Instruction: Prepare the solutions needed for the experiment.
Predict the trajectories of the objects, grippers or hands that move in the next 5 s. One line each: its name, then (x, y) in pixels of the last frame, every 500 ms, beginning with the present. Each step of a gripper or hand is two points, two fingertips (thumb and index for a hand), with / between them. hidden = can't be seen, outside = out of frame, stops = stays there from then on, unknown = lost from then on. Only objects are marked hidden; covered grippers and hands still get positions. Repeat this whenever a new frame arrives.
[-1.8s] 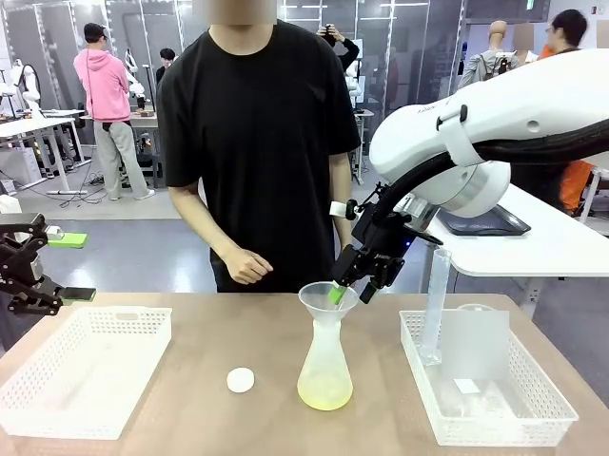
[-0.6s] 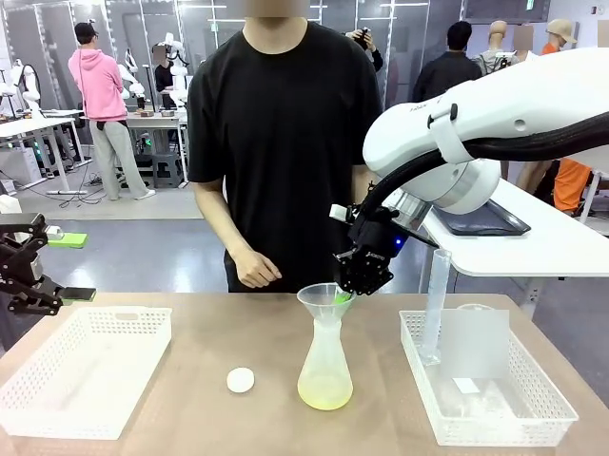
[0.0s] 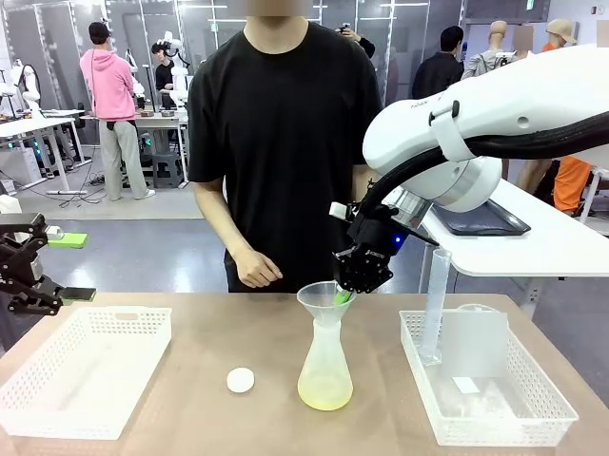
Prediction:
clear plastic funnel: (326, 306) (326, 289) (327, 272) (340, 250) (370, 251) (455, 261) (472, 268) (473, 291) (466, 340) (463, 358) (462, 372)
conical flask with yellow liquid: (325, 368) (325, 368) (325, 368) (325, 368) (325, 368) (325, 368) (325, 368) (322, 362) (309, 313) (305, 286) (299, 273)
white screw cap: (241, 380) (241, 380) (241, 380) (241, 380) (241, 380) (241, 380) (241, 380) (241, 380) (241, 380) (241, 380) (246, 361)
hand on the left: (274, 269)/(282, 277) (274, 268)/(282, 276) (275, 268)/(283, 276) (276, 268)/(284, 276) (277, 268)/(285, 275) (285, 275)/(279, 287) (311, 301)/(314, 330) (317, 307)/(321, 338) (304, 261)/(312, 284) (299, 232)/(300, 260) (294, 218)/(291, 246)
hand on the right: (358, 283)/(364, 293) (358, 287)/(365, 294) (360, 290)/(367, 295) (360, 291)/(368, 296) (361, 291)/(368, 296) (363, 291)/(369, 296) (363, 280)/(365, 286) (364, 276)/(364, 282) (369, 277)/(370, 283) (334, 247)/(330, 262) (310, 232)/(302, 253)
robot's right gripper: (339, 307)/(338, 307) (340, 291)/(339, 291) (340, 271)/(339, 271) (352, 247)/(351, 246) (384, 250)/(383, 249) (468, 261)/(467, 260) (492, 272)/(491, 271) (487, 286)/(485, 286) (477, 340)/(476, 339) (474, 356)/(471, 355) (486, 359)/(460, 348)

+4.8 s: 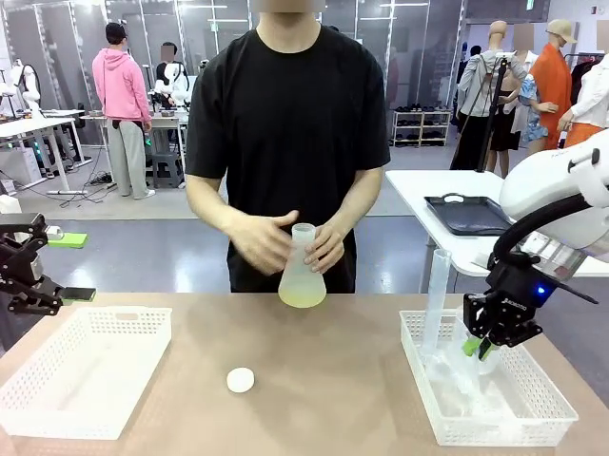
clear plastic funnel: (462, 369) (464, 378) (466, 387) (468, 394) stops
conical flask with yellow liquid: (303, 271) (295, 278) (287, 284) (282, 291) (288, 296) (286, 294) (283, 316) (279, 338) (276, 356) stops
white screw cap: (241, 380) (254, 333) (268, 286) (280, 250) (287, 256) (285, 253) (281, 274) (277, 296) (274, 313) stops
hand on the left: (297, 214)/(293, 245) (291, 223)/(287, 247) (285, 233)/(282, 249) (282, 238)/(276, 249) (292, 223)/(272, 240) (285, 245)/(285, 263) (286, 264)/(274, 283) (287, 283)/(264, 303) (288, 297)/(260, 317) (294, 290)/(278, 304) (300, 283)/(297, 290)
hand on the right: (313, 229)/(306, 250) (305, 236)/(296, 257) (296, 243)/(286, 265) (291, 249)/(280, 272) (298, 252)/(289, 277) (295, 250)/(284, 274) (317, 260)/(309, 277) (339, 270)/(334, 280) (355, 276)/(353, 281) (352, 269)/(350, 275) (349, 263)/(347, 268)
robot's right gripper: (481, 360)/(464, 352) (488, 359)/(459, 347) (488, 359)/(459, 347) (488, 359)/(459, 347) (489, 339)/(460, 325) (476, 318)/(455, 294) (464, 293)/(459, 258) (461, 287)/(460, 250) stops

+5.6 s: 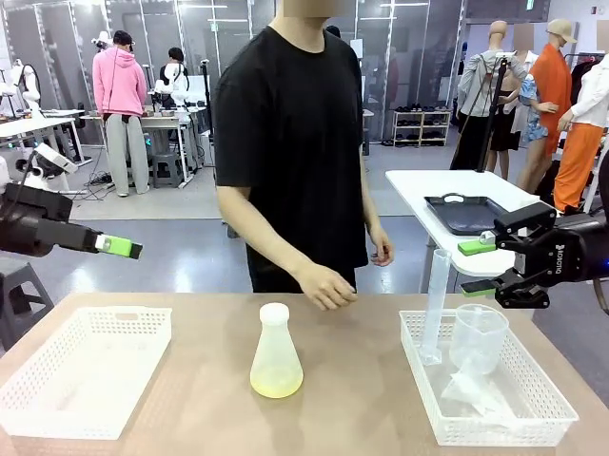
clear plastic funnel: (468, 394) (468, 394) (468, 394) (454, 337) (442, 259) (451, 223) (471, 210) (481, 207) stops
white perforated basket: (481, 379) (481, 379) (481, 379) (462, 325) (442, 251) (450, 216) (474, 204) (486, 202) stops
clear graduated cylinder: (435, 308) (435, 308) (435, 308) (426, 266) (413, 209) (420, 185) (442, 179) (453, 178) stops
clear plastic beaker: (479, 339) (479, 339) (479, 339) (462, 293) (441, 231) (445, 204) (465, 196) (475, 195) stops
hand on the left: (353, 291)/(355, 299) (444, 343)/(452, 362) (511, 416)/(514, 436) (476, 343)/(480, 355) (450, 254)/(453, 262) (457, 219)/(460, 226) (476, 208)/(479, 215) (487, 206)/(489, 214) (489, 212)/(491, 220) (474, 224)/(478, 234) (467, 230)/(472, 240)
hand on the right: (379, 257)/(373, 261) (417, 273)/(409, 279) (422, 305)/(441, 314) (416, 265)/(434, 277) (405, 212)/(420, 221) (414, 189)/(426, 196) (436, 183)/(447, 188) (447, 181)/(457, 186) (449, 182)/(460, 188) outside outside
robot's left gripper: (132, 251)/(142, 250) (156, 256)/(157, 241) (156, 257)/(158, 241) (170, 272)/(182, 244) (189, 297)/(207, 265) (188, 296)/(206, 263) (208, 305)/(227, 275) (222, 320)/(244, 294) (237, 325)/(260, 301) (253, 333)/(277, 312) (255, 342)/(281, 323)

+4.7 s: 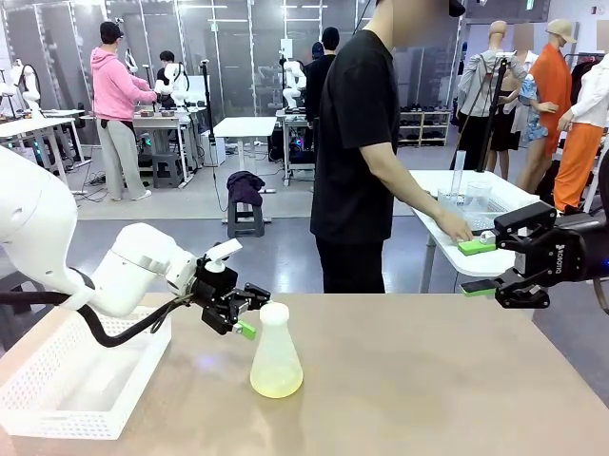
conical flask with yellow liquid: (276, 356) (276, 356) (276, 356) (276, 356) (275, 356) (273, 357) (270, 355) (262, 329) (211, 270) (141, 237) (114, 257)
white screw cap: (274, 313) (274, 313) (274, 313) (274, 313) (274, 313) (272, 313) (273, 310) (266, 285) (212, 228) (136, 194) (105, 214)
hand on the left: (468, 229)/(473, 239) (466, 230)/(471, 240) (478, 218)/(482, 227) (491, 210)/(493, 218) (496, 211)/(497, 219) stops
hand on the right: outside (421, 198)/(430, 194) (430, 191)/(442, 188) (443, 187)/(456, 187) (452, 187)/(463, 191) stops
robot's left gripper: (256, 337)/(280, 316) (256, 345)/(283, 326) (267, 344)/(293, 324) (268, 348)/(299, 329) (276, 346)/(298, 333) (285, 342)/(296, 335) (292, 337)/(294, 336) (286, 318)/(293, 314) (241, 259)/(248, 254) (162, 209)/(167, 205) (120, 237)/(125, 232)

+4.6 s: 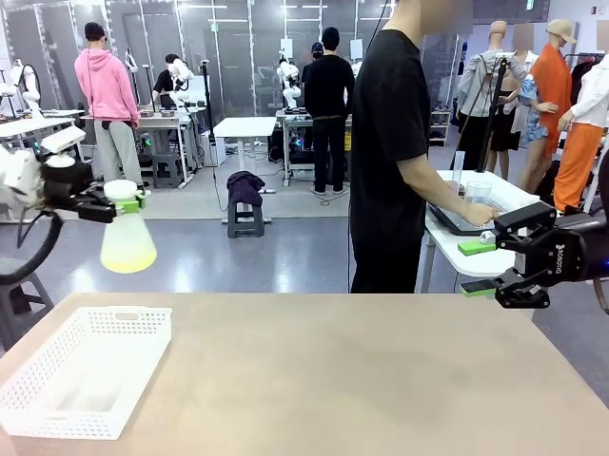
conical flask with yellow liquid: (127, 233) (111, 264) (96, 294) (96, 296) (89, 317) (91, 335) (97, 346) (100, 350) stops
white screw cap: (120, 189) (101, 220) (82, 251) (83, 252) (77, 274) (77, 294) (86, 303) (90, 307) stops
robot's left gripper: (150, 210)/(155, 206) (115, 245)/(120, 240) (110, 268)/(115, 262) (110, 269)/(116, 263) (105, 288)/(112, 282) (101, 313)/(107, 307) (108, 327)/(116, 320) (101, 335)/(122, 318) (86, 344)/(121, 317) stops

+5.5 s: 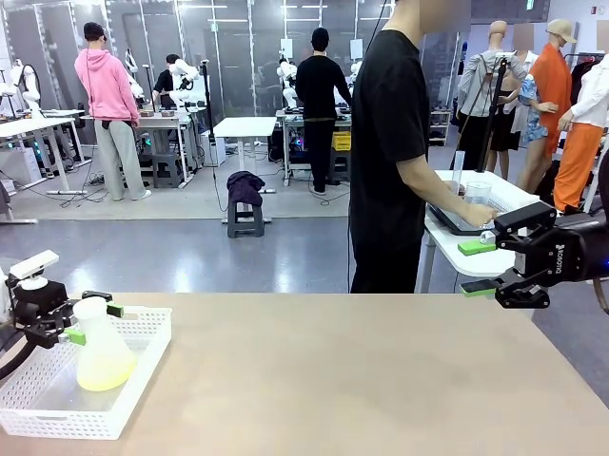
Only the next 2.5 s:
robot's left gripper: (83, 342)/(119, 315) (72, 333)/(105, 305) (41, 310)/(71, 285) (8, 275)/(40, 278) (3, 240)/(35, 277) (4, 238)/(36, 275)

